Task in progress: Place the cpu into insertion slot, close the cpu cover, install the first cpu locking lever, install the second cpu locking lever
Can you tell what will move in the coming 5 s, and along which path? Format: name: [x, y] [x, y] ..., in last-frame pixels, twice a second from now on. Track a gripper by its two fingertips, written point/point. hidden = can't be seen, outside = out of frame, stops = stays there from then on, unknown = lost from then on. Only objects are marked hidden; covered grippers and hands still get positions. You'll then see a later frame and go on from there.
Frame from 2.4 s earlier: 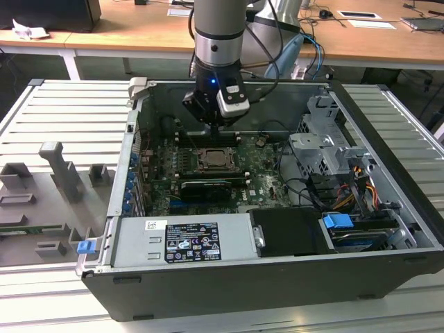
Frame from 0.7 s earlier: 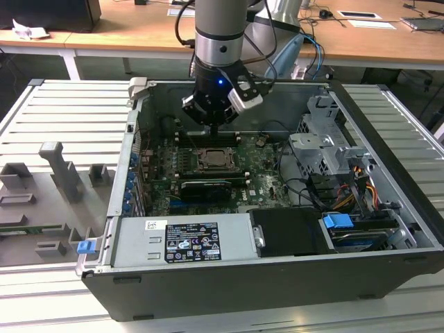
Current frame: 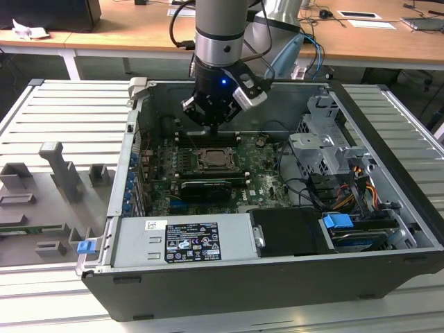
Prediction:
gripper: [213, 139]/[212, 139] [212, 139]/[212, 139] [206, 139]/[205, 139] [206, 140]/[206, 140] [202, 140]/[202, 140] [200, 140]/[200, 140] [198, 140]/[197, 140] [195, 140]/[195, 140] [191, 140]/[191, 140] [186, 140]/[186, 140] [180, 140]/[179, 141]

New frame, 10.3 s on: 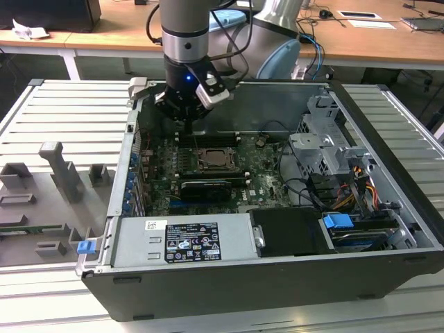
metal CPU locking lever: [195, 136] [196, 136] [196, 136] [197, 136] [198, 136] [198, 136] [199, 136] [201, 137] [209, 141] stops
gripper: [188, 135]/[188, 135] [190, 135]/[190, 135] [191, 135]/[191, 135] [192, 135]/[192, 135] [193, 135]/[193, 135] [194, 135]/[194, 135] [195, 135]/[195, 135] [196, 134]/[196, 135] [198, 134]/[198, 134] stops

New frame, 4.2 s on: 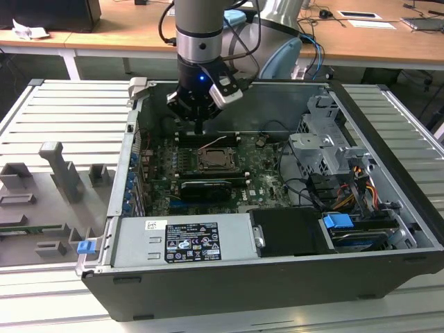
gripper: [199, 134]/[199, 134] [200, 134]/[200, 134] [201, 134]/[201, 134] [202, 134]/[202, 134] [204, 134]/[204, 134] [205, 133]/[205, 133] [207, 137]/[206, 137] [209, 139]/[209, 139] [210, 141]/[210, 141] [212, 142]/[212, 142] [214, 142]/[214, 142]

